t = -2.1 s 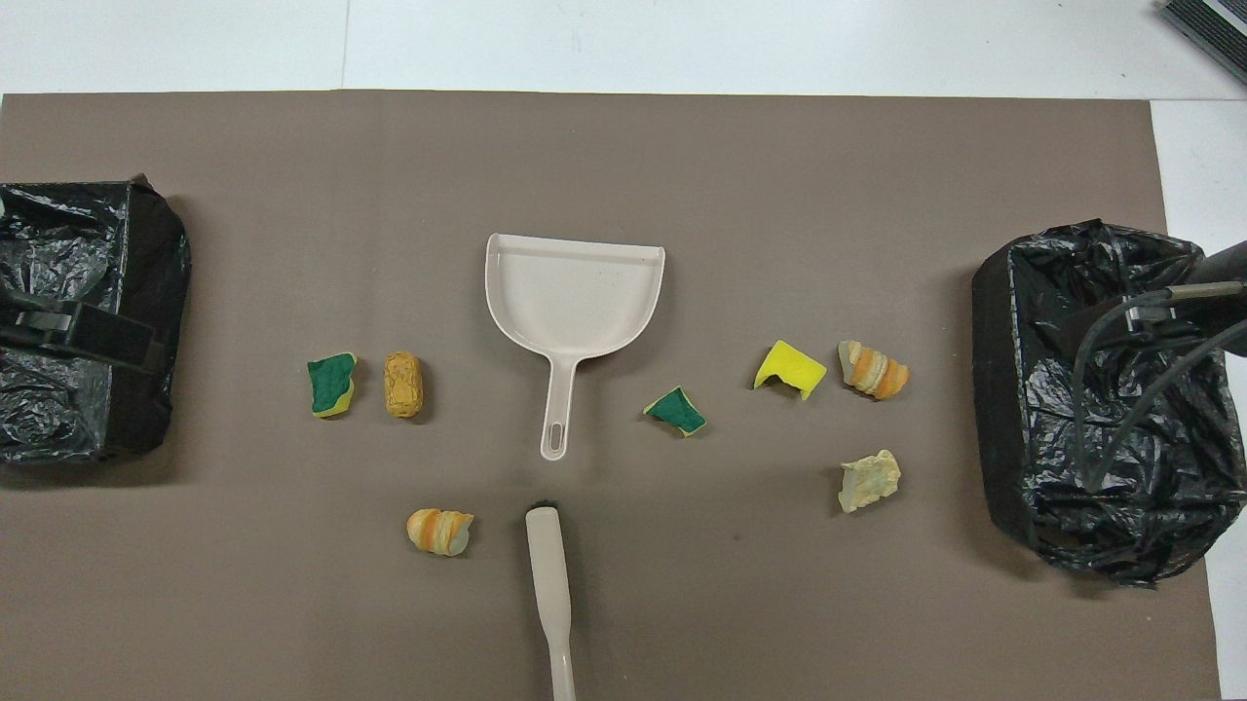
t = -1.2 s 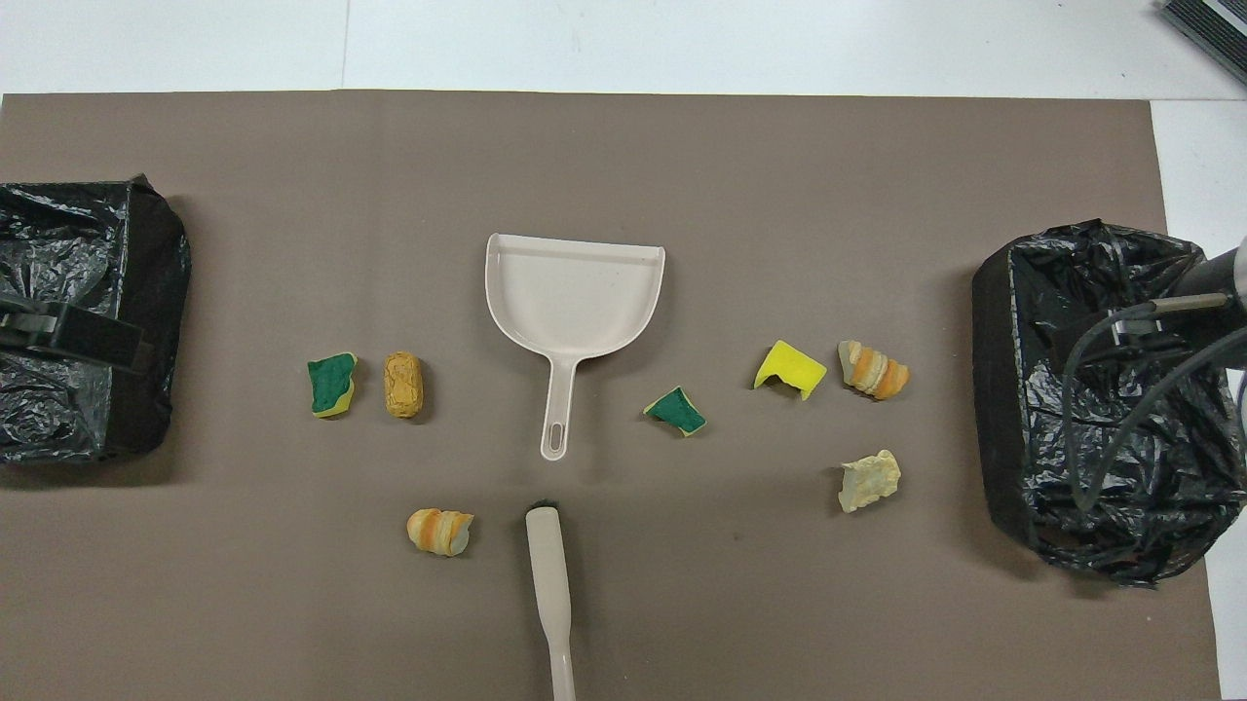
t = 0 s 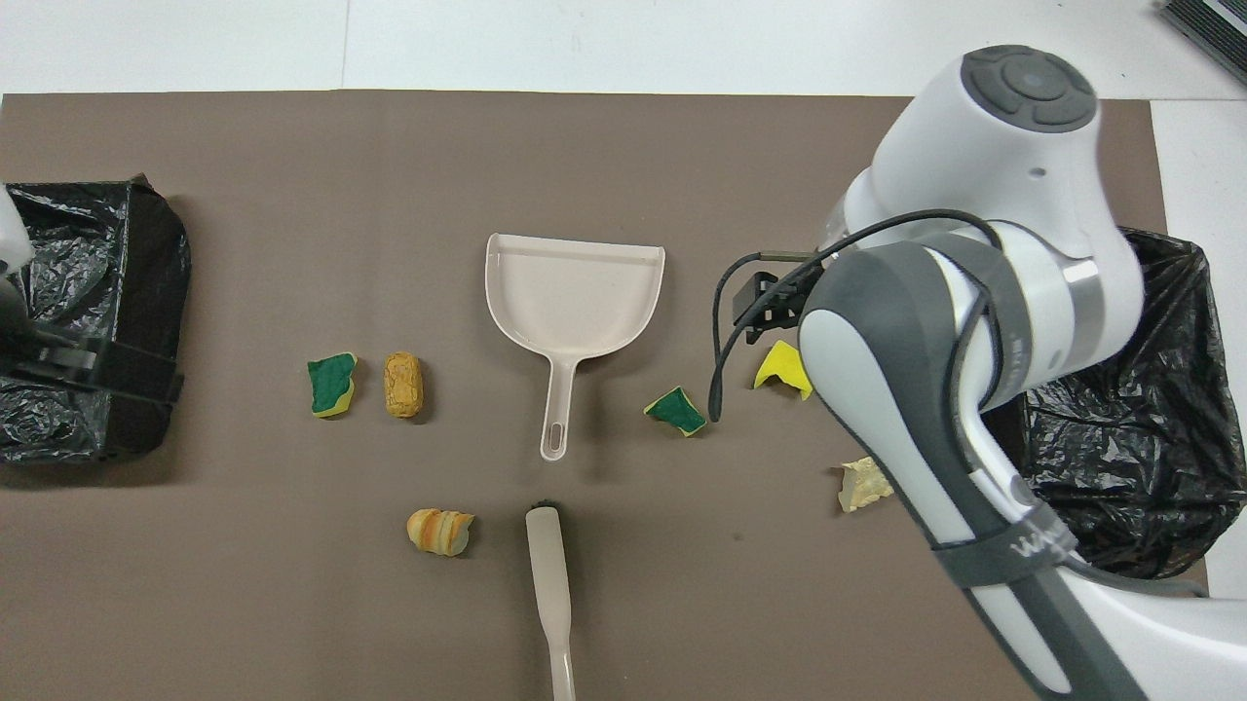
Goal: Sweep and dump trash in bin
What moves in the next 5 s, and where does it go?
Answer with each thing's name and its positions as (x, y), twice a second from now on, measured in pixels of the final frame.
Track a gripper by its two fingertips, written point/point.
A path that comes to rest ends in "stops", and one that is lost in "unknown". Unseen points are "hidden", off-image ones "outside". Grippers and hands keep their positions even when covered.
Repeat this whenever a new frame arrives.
beige dustpan: (573, 331) (573, 331) (573, 331) (576, 331) (589, 323) (602, 287) (647, 291) (669, 342) (670, 393) (667, 440) (659, 455)
beige hand brush: (551, 608) (551, 608) (551, 608) (551, 608) (553, 607) (555, 597) (442, 505) (293, 421) (258, 405) (310, 424) (401, 451)
green and yellow sponge piece: (331, 386) (331, 386) (331, 386) (331, 386) (331, 386) (331, 386) (331, 386) (331, 386) (341, 389) (362, 395) (449, 409)
golden brown bread roll: (403, 384) (403, 384) (403, 384) (403, 384) (403, 384) (403, 384) (403, 384) (403, 384) (404, 383) (405, 382) (482, 388)
robot's left gripper: (171, 387)/(55, 366) (410, 557)/(311, 537) (553, 627)/(470, 612) (598, 680)/(521, 669) (594, 692)/(531, 687) (565, 669)/(544, 667) (460, 550)/(437, 547) (278, 452)/(255, 451) (245, 448)/(224, 448) (305, 468)/(284, 466) (403, 492)/(382, 491)
robot's right gripper: (836, 341)/(751, 333) (694, 366)/(615, 342) (591, 390)/(521, 369) (586, 405)/(534, 394) (584, 400)/(559, 395) (639, 353)/(613, 357) (743, 342)/(721, 358) (772, 372)/(761, 396) (748, 394)/(744, 421) (741, 420)/(742, 447) (730, 428)/(732, 455)

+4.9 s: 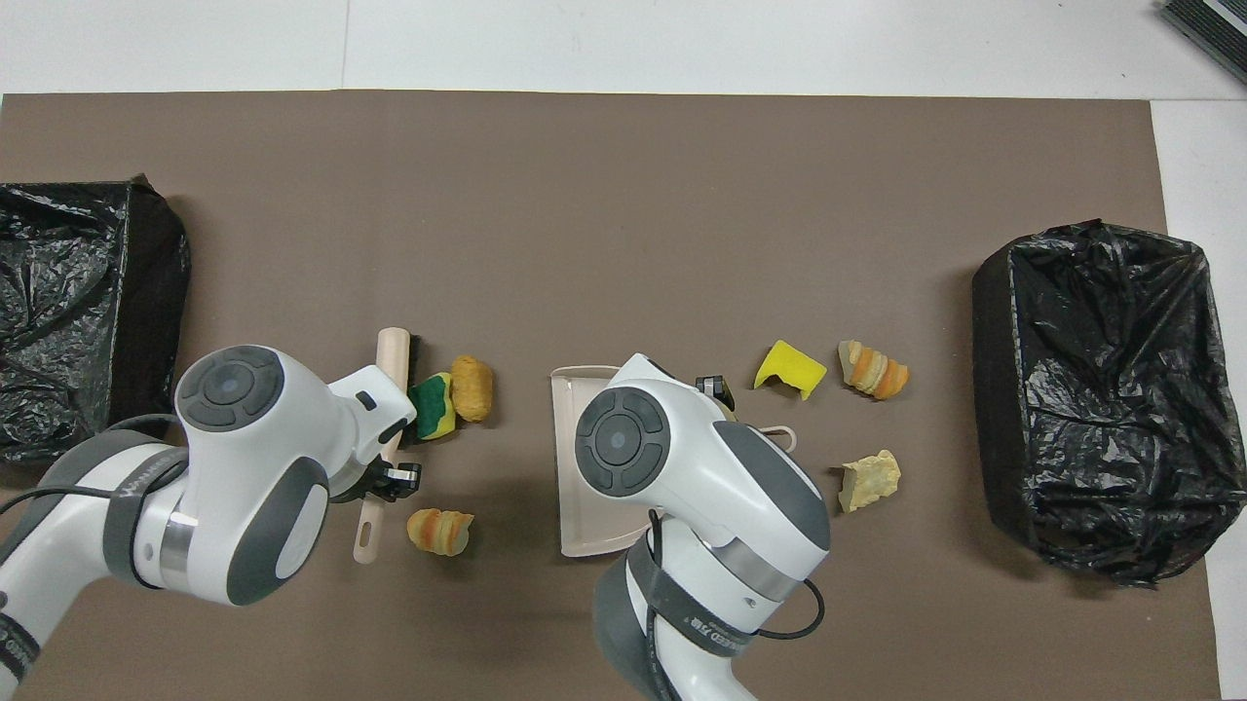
beige dustpan: (661, 456) (653, 454) (653, 454) (648, 457) (635, 479) (633, 489) (634, 491) (636, 495) (640, 497) (646, 485) (662, 452)
beige hand brush: (384, 444) (501, 489) (534, 531) (409, 568) (389, 583) (458, 577) (501, 568) (553, 548) (551, 509) (501, 482) (455, 502)
green and yellow sponge piece: (433, 405) (544, 433) hidden (592, 495) (584, 518) (583, 526) (587, 526) (610, 532) (617, 533) (619, 517) (641, 482)
golden brown bread roll: (470, 388) (557, 391) (589, 395) (583, 398) (573, 420) (571, 429) (574, 431) (585, 436) (584, 438) (586, 424) (613, 387)
rounded striped croissant piece: (440, 532) hidden (440, 532) (440, 532) (449, 530) (493, 524) (514, 522) hidden hidden (578, 494) (593, 458)
robot's left gripper: (387, 488)/(366, 487) (509, 534)/(488, 533) (539, 594)/(516, 590) (416, 619)/(392, 622) (418, 616)/(397, 627) (493, 616)/(473, 624) (523, 610)/(502, 617) (589, 591)/(567, 595) (592, 550)/(570, 554) (485, 506)/(462, 509) (465, 550)/(441, 551)
robot's right gripper: (733, 428)/(735, 455) (725, 427)/(728, 453) (726, 427)/(728, 453) (723, 421)/(727, 447) (710, 446)/(715, 472) (708, 453)/(713, 478) (710, 455)/(714, 481) (716, 463)/(720, 489) (716, 465)/(720, 490) (715, 459)/(718, 484) (746, 431)/(747, 458)

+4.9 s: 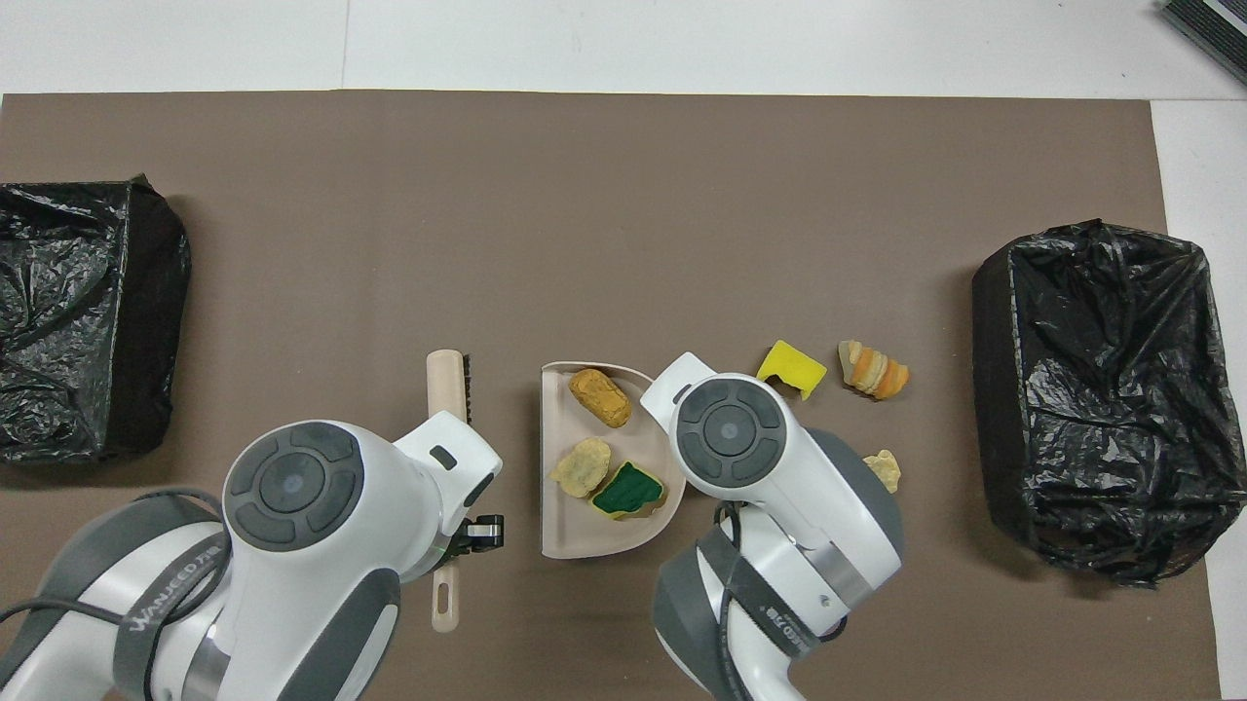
beige dustpan: (651, 461) (726, 397) (863, 340) (1076, 337) (1209, 363) (1215, 382) (1233, 402) (1215, 389) (1066, 322) (885, 269) (739, 275)
beige hand brush: (448, 491) (497, 568) (525, 607) stops
green and yellow sponge piece: (629, 491) (709, 434) (842, 385) (1051, 383) (1192, 404) (1123, 411) (1099, 433) stops
golden brown bread roll: (600, 397) (689, 329) (822, 270) (1031, 269) (1171, 295) (1097, 317) (1069, 327) (1070, 329) hidden hidden (1070, 329)
rounded striped croissant piece: (581, 467) (666, 405) (793, 350) (1006, 348) (1144, 371) (1077, 400) (1056, 440) (1058, 454) stops
robot's left gripper: (463, 540)/(438, 541) (509, 627)/(486, 628) (535, 683)/(514, 684) (538, 685)/(517, 686) (553, 656)/(481, 654) (479, 503)/(394, 497) (265, 349)/(172, 330) (158, 333)/(47, 311) (154, 337)/(41, 315) (152, 322)/(38, 298) (147, 324)/(32, 300)
robot's right gripper: (738, 438)/(739, 464) (837, 389)/(835, 417) (982, 336)/(980, 366) (1218, 336)/(1218, 366) outside outside outside outside (1223, 310)/(1221, 342) (997, 317)/(982, 341) (807, 367)/(782, 379)

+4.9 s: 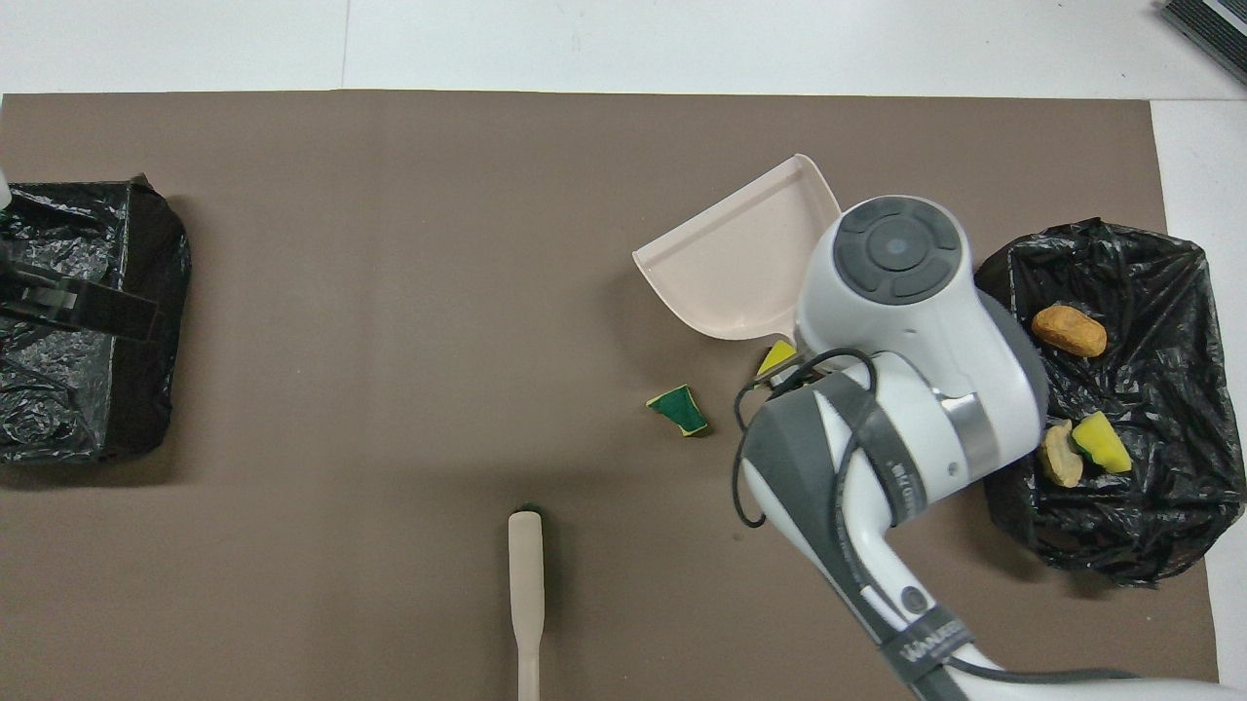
beige dustpan: (760, 271) (618, 297) (559, 314) (554, 315) (552, 315) (551, 315) (551, 315) (551, 315) (551, 315) (550, 312) (544, 291)
robot's left gripper: (148, 323)/(33, 300) (140, 324)/(24, 300) (139, 322)/(21, 298) (149, 310)/(31, 284) (198, 327)/(88, 298) (339, 368)/(247, 336) (487, 381)/(401, 360) (590, 396)/(515, 382) (598, 402)/(526, 388) (589, 400)/(524, 389) (551, 387)/(526, 381)
robot's right gripper: (834, 361)/(809, 374) (659, 385)/(633, 391) (569, 383)/(545, 383) (560, 386)/(536, 384) (563, 389)/(533, 389) (626, 341)/(549, 337) (779, 291)/(697, 289) (959, 277)/(876, 287) (1066, 242)/(974, 255) (1083, 265)/(987, 278) (1078, 268)/(983, 281)

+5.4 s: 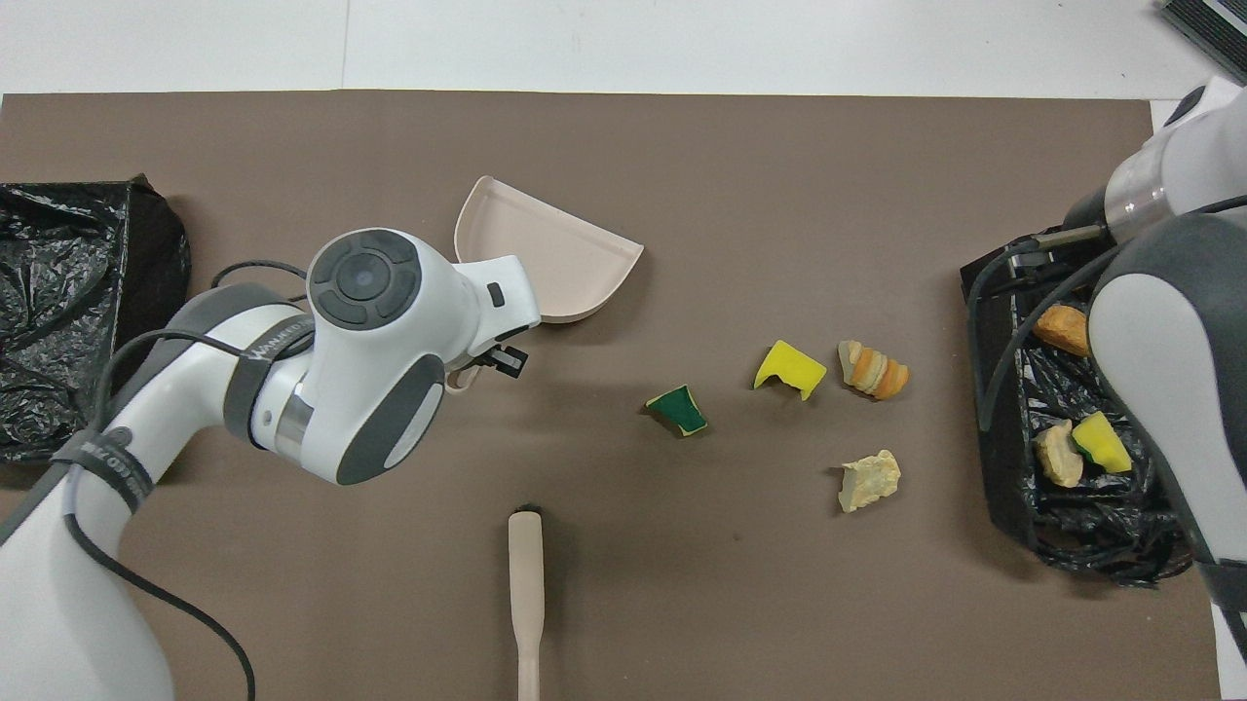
beige dustpan: (538, 273) (472, 264) (417, 275) (391, 302) (404, 324) (429, 329) (475, 332) (531, 372) (565, 395) (577, 404) (579, 405)
beige hand brush: (526, 609) (526, 609) (526, 609) (526, 609) (526, 609) (523, 611) (563, 568) (719, 458) (887, 399) (904, 401) (821, 421)
yellow sponge piece: (789, 368) (789, 368) (789, 368) (789, 368) (789, 368) (789, 368) (789, 368) hidden (789, 368) (789, 368) (737, 360)
tapered striped croissant piece: (873, 370) (873, 370) (873, 370) (873, 370) (873, 370) (873, 370) (873, 370) (873, 370) (873, 370) (861, 367) (784, 381)
robot's left gripper: (489, 351)/(466, 340) (370, 321)/(354, 299) (288, 297)/(283, 271) (281, 311)/(280, 285) (308, 333)/(308, 307) (333, 337)/(333, 311) (382, 350)/(379, 324) (437, 396)/(434, 370) (465, 432)/(460, 406) (477, 443)/(471, 418) (477, 444)/(471, 419)
robot's right gripper: (1062, 280)/(970, 295) (885, 373)/(804, 394) (725, 478)/(643, 488) (596, 610)/(516, 607) (566, 656)/(501, 656) (537, 669)/(516, 669) (567, 619)/(546, 617) (732, 485)/(709, 482) (906, 421)/(884, 419) (922, 419)/(901, 420) (842, 436)/(823, 441)

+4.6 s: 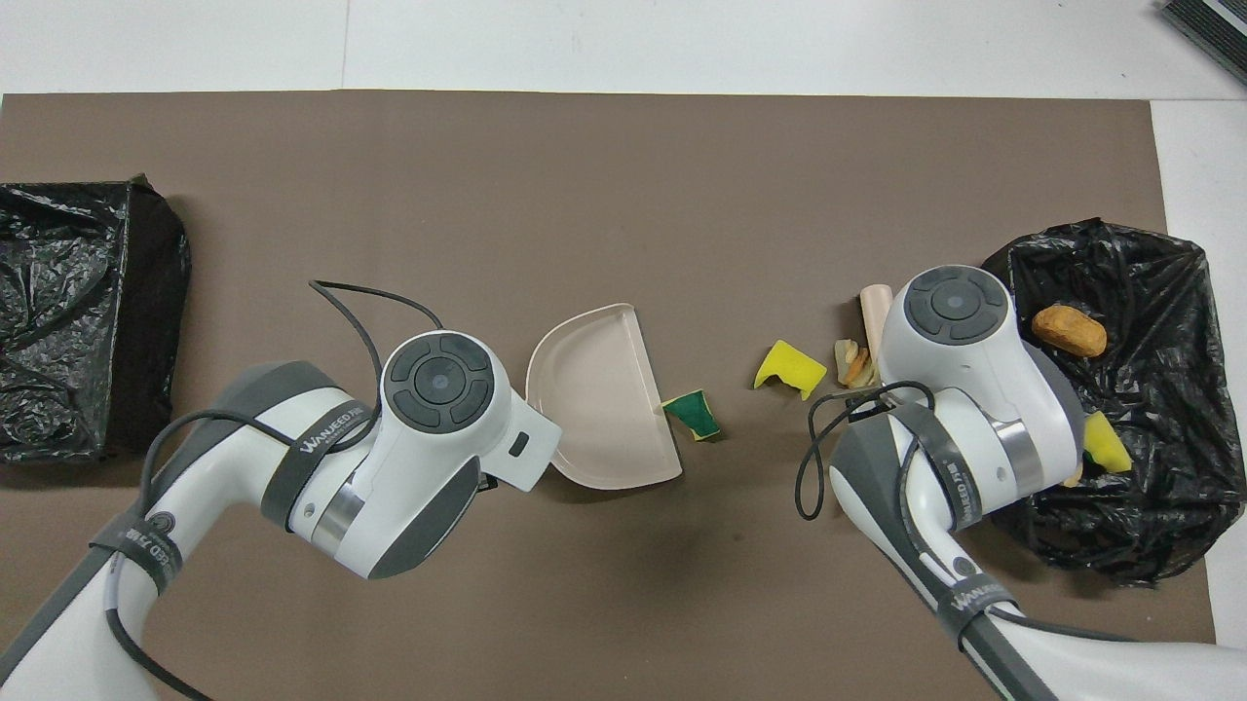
beige dustpan: (579, 405) (579, 405) (577, 405) (569, 403) (567, 401) (567, 407) (571, 413) (577, 423) (577, 423) (566, 421) (527, 409)
beige hand brush: (896, 405) (793, 427) (690, 443) (665, 439) (836, 454) (908, 522) (886, 541) (797, 509) (695, 504) (689, 504) (732, 499)
small green sponge wedge: (690, 415) (685, 407) (597, 411) (547, 409) (546, 407) (544, 411) (547, 416) (553, 421) (552, 412) (547, 405) (514, 391)
yellow sponge piece: (789, 368) (718, 358) (615, 358) (571, 358) (567, 358) (565, 362) (570, 368) (578, 375) (581, 373) (581, 372) (553, 360)
tapered striped croissant piece: (857, 366) (757, 387) (639, 413) (594, 419) (594, 421) (594, 425) (598, 431) (598, 443) (581, 449) (568, 451) (532, 440)
pale yellow bread scrap: hidden hidden hidden hidden hidden (873, 481) (850, 480) (758, 452) (652, 456) (609, 461) (575, 453)
robot's left gripper: (477, 444)/(471, 419) (477, 445)/(471, 420) (476, 444)/(470, 419) (472, 443)/(466, 418) (468, 441)/(462, 416) (466, 445)/(460, 420) (471, 452)/(466, 427) (474, 458)/(470, 432) (474, 458)/(469, 432) (465, 452)/(462, 427) (435, 429)/(435, 403)
robot's right gripper: (911, 421)/(890, 423) (815, 442)/(796, 447) (700, 470)/(682, 474) (676, 463)/(658, 465) (847, 478)/(827, 480) (922, 550)/(900, 547) (902, 587)/(881, 582) (804, 512)/(784, 508) (689, 520)/(671, 519) (689, 537)/(670, 538) (746, 526)/(727, 526)

